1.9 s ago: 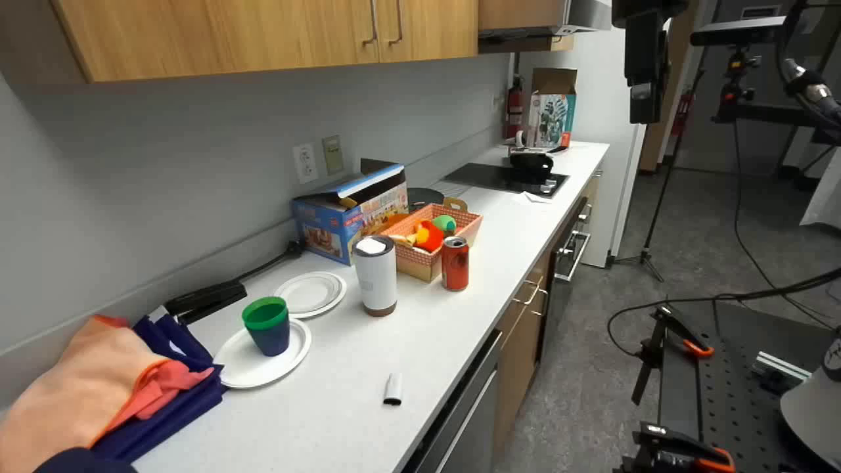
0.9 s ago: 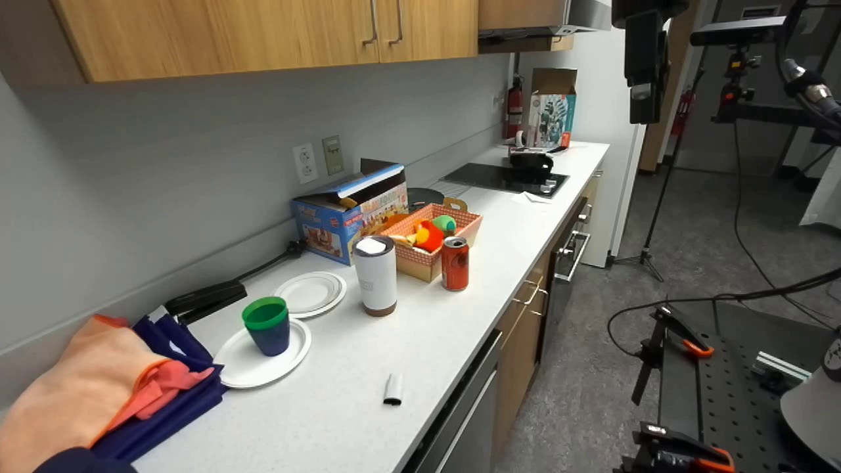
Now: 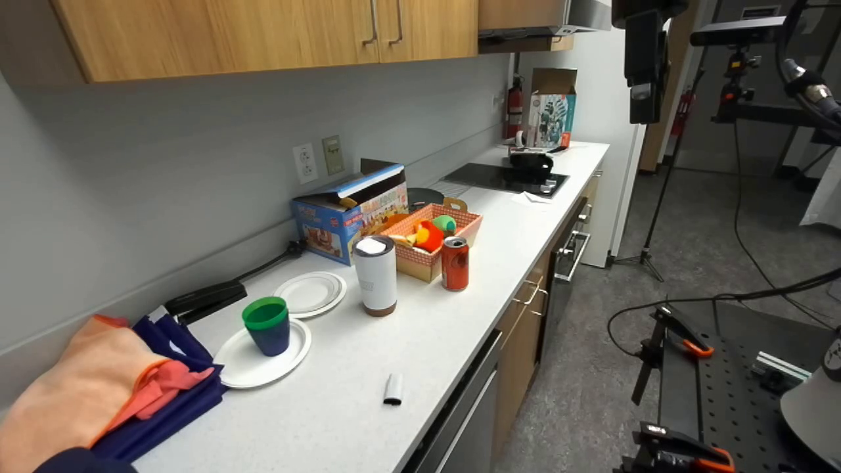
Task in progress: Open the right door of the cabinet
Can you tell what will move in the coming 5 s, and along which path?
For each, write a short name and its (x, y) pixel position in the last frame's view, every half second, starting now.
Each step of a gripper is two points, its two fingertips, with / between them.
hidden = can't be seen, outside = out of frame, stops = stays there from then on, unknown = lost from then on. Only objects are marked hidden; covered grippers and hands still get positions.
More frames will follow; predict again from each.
robot gripper: (640, 122)/(652, 121) (639, 122)/(652, 121) (536, 66)/(562, 66) (484, 46)/(522, 46) outside outside outside outside outside outside (393, 9)/(435, 11)

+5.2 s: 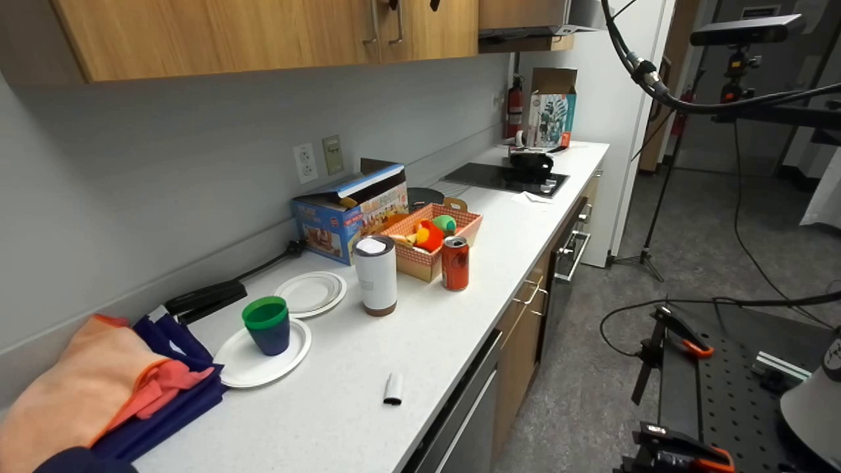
wooden cabinet door: (428, 29) (430, 29) (435, 29) (443, 29) (455, 29) (470, 29) (485, 28) (496, 28) stops
robot gripper: (393, 9)/(435, 11) (399, 9)/(443, 6) (415, 8)/(459, 1) (432, 6)/(471, 0) (457, 4)/(491, 0) (472, 3)/(503, 0) outside outside outside outside outside

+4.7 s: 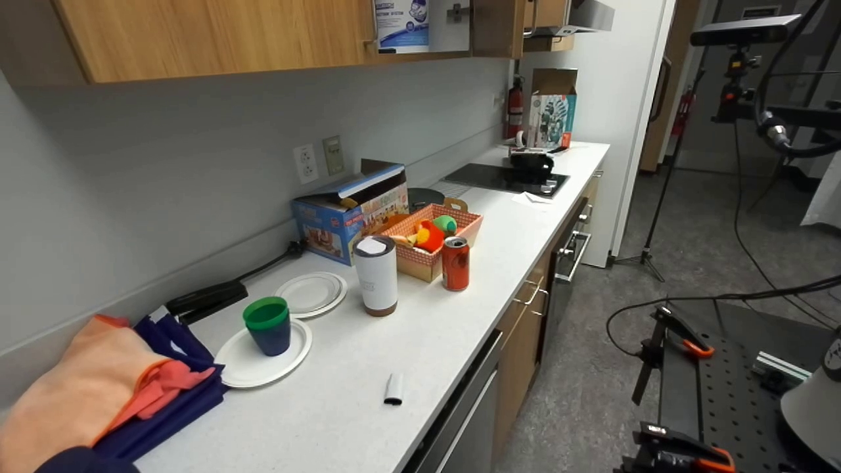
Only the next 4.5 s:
wooden cabinet door: (498, 28) (499, 28) (508, 28) (516, 28) (539, 27) (558, 26) stops

